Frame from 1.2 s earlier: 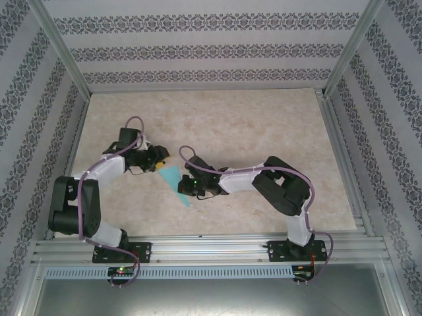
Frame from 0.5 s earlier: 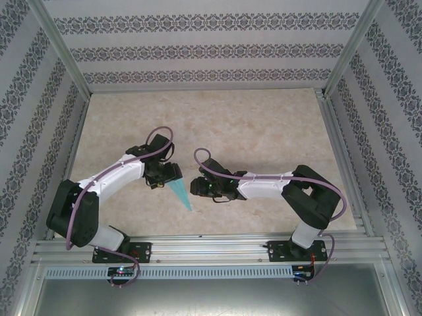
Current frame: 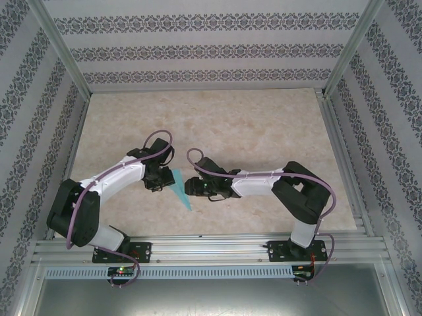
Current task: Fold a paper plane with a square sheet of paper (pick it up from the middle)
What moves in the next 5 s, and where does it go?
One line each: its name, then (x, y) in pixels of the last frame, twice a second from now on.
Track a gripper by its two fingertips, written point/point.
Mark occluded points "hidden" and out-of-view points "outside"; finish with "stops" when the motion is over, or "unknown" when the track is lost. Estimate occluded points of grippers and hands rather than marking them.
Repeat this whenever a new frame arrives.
teal folded paper plane: (177, 186) (176, 187) (175, 188) (175, 189) (175, 189) (175, 190) (181, 183) (199, 169) (208, 166) stops
robot's left gripper: (162, 187)/(170, 184) (157, 186)/(172, 180) (162, 190)/(169, 187) (160, 196)/(165, 194) (159, 196)/(165, 193) (159, 195)/(164, 193) (157, 190)/(163, 187) (148, 183)/(156, 179) stops
robot's right gripper: (187, 189)/(195, 190) (185, 189)/(193, 189) (184, 190)/(192, 191) (177, 189)/(185, 189) (173, 192)/(181, 191) (176, 196)/(182, 195) (181, 195)/(181, 195) (208, 170)/(209, 170) (210, 175)/(212, 175) (207, 176)/(213, 175) (205, 159)/(217, 159)

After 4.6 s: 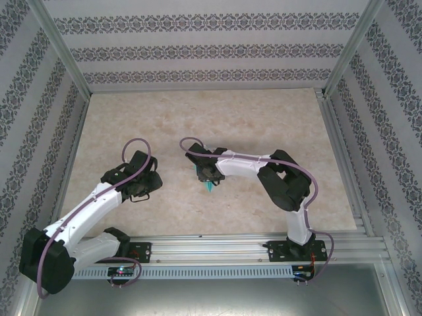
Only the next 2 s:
robot's left gripper: (148, 186)/(157, 182) (146, 181)/(157, 177) (105, 168)/(129, 157) (108, 159)/(132, 153) (120, 152)/(142, 149)
robot's right gripper: (207, 175)/(213, 175) (211, 151)/(224, 151) (284, 155)/(309, 161) (272, 148)/(295, 148) (271, 146)/(294, 146)

